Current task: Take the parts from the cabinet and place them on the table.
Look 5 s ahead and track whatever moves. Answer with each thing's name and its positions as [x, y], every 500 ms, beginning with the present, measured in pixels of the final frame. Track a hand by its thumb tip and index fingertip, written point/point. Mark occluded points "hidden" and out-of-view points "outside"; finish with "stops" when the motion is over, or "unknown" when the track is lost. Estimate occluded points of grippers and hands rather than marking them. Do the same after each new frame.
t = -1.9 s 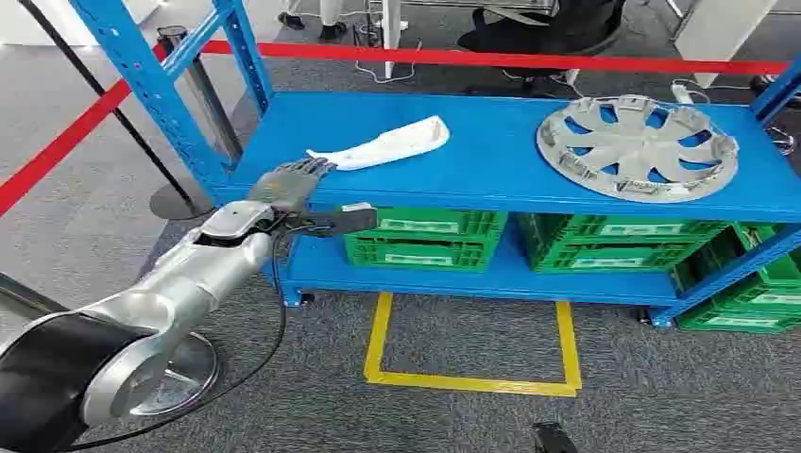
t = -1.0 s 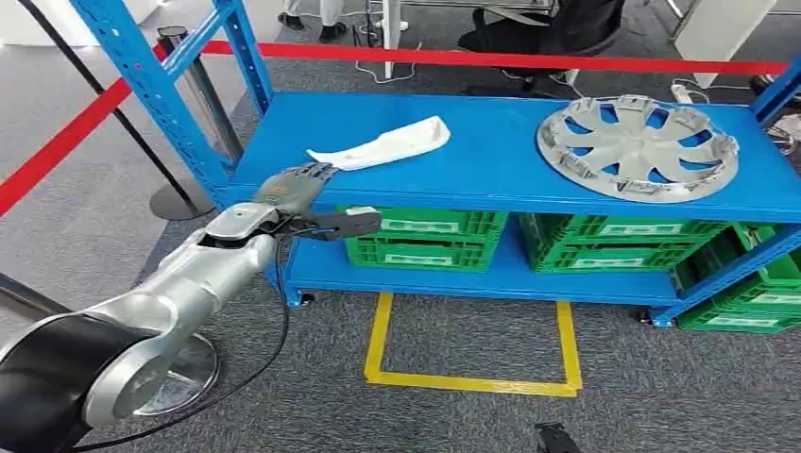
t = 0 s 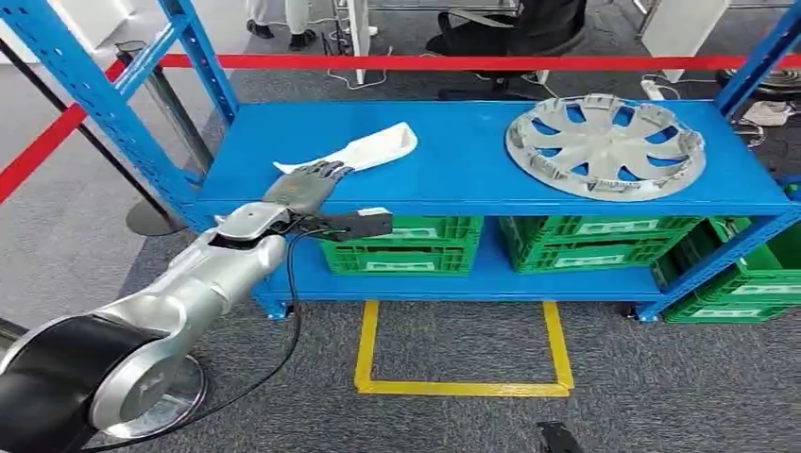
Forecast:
white curved plastic trim part: [358, 151] [363, 158] [374, 165] [389, 175] [372, 182] [384, 184] stops
left robot hand: [333, 194]/[353, 169] [334, 197]/[354, 172] [334, 198]/[355, 174] [336, 197]/[358, 173] [338, 198]/[360, 172] [335, 197]/[355, 171] [336, 202]/[357, 177] [334, 215]/[355, 191] [332, 223]/[354, 198] stops

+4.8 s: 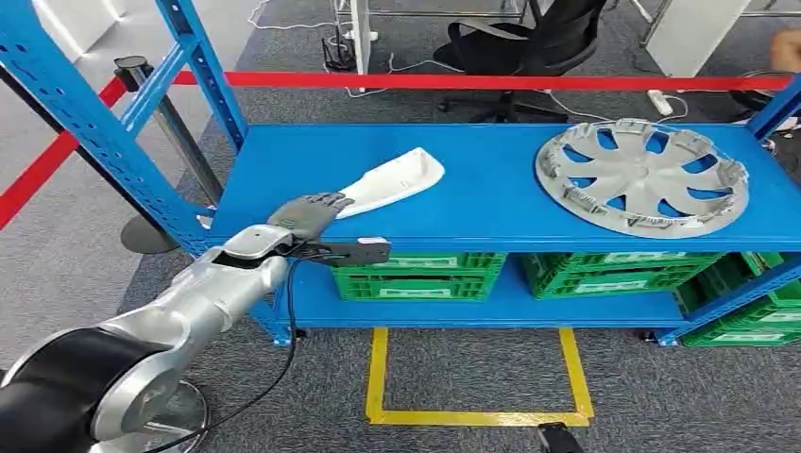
white curved plastic trim part: [383, 184] [378, 186] [373, 187] [368, 188] [367, 188] [366, 187] [372, 182] [403, 160] [434, 138] [456, 126] [464, 130]
left robot hand: [332, 225]/[354, 201] [336, 226]/[352, 204] [340, 226]/[350, 206] [342, 226]/[350, 206] [343, 226]/[350, 206] [343, 226]/[351, 206] [349, 223]/[356, 203] [375, 212]/[380, 190] [401, 202]/[403, 178] [419, 197]/[418, 172] [426, 201]/[425, 178]

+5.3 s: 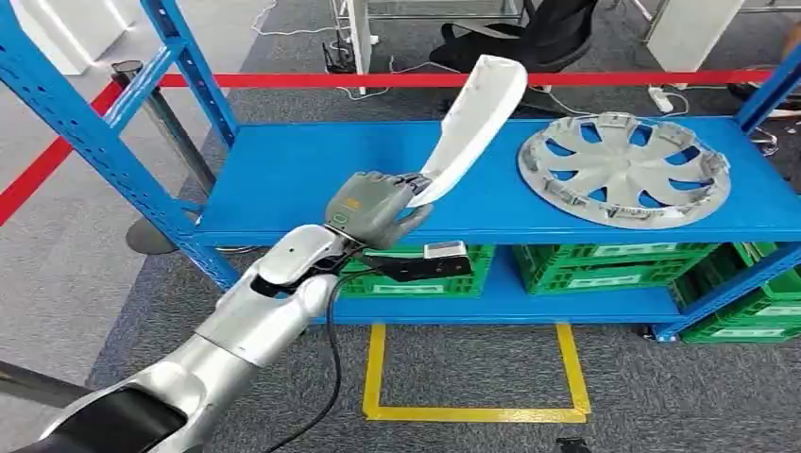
white curved plastic trim part: [471, 133] [473, 132] [478, 130] [479, 128] [481, 127] [477, 129] [450, 147] [385, 189] [368, 201] stops
left robot hand: [432, 205]/[431, 181] [432, 207]/[432, 183] [437, 206]/[437, 183] [438, 205]/[437, 182] [439, 205]/[439, 181] [436, 205]/[434, 182] [416, 217]/[410, 195] [369, 250]/[355, 227] [354, 259]/[340, 236] stops

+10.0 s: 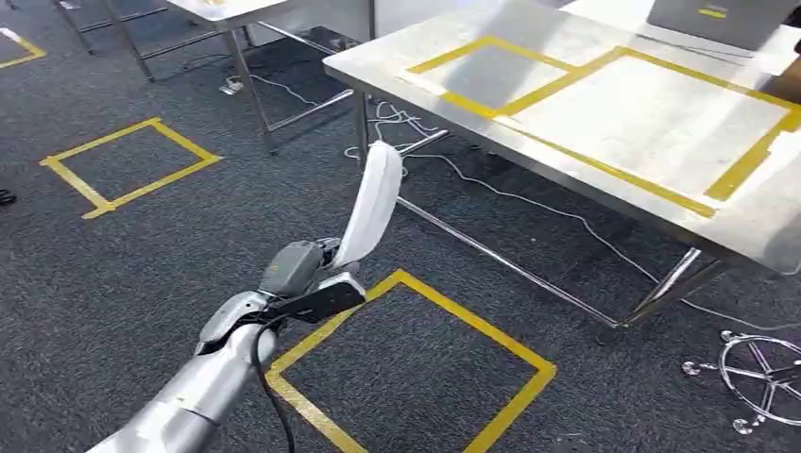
white curved plastic trim part: [370, 208] [372, 208] [369, 205] [372, 198] [377, 172] [389, 124] [387, 102] [386, 108] [385, 106] [383, 100] [380, 102]
left robot hand: [357, 264]/[342, 240] [358, 265]/[343, 241] [355, 262]/[342, 238] [357, 255]/[343, 232] [359, 231]/[347, 208] [363, 188]/[357, 163] [362, 165]/[360, 139] stops

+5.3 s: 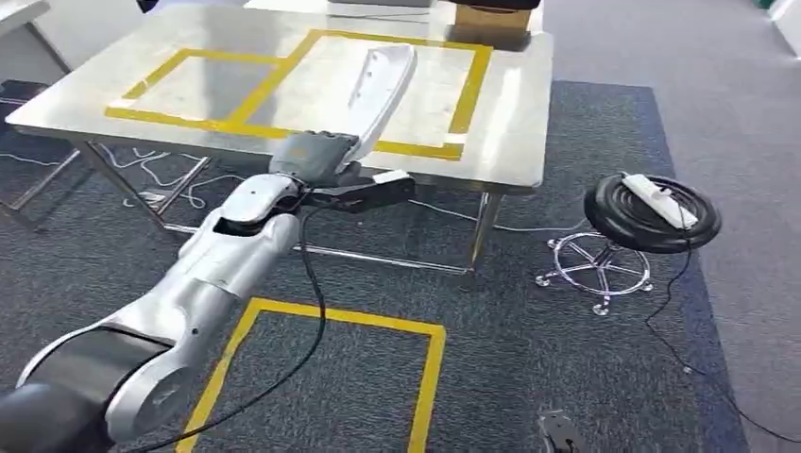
white curved plastic trim part: [378, 103] [383, 104] [384, 110] [385, 110] [386, 109] [388, 108] [390, 108] [392, 107] [392, 104] [397, 100] [402, 98]
left robot hand: [359, 165]/[358, 139] [363, 166]/[363, 140] [364, 171]/[365, 146] [365, 171]/[366, 146] [366, 170]/[368, 145] [368, 170]/[369, 145] [369, 170]/[371, 144] [371, 169]/[373, 144] [371, 166]/[373, 141] [375, 162]/[376, 137] [379, 160]/[380, 135]

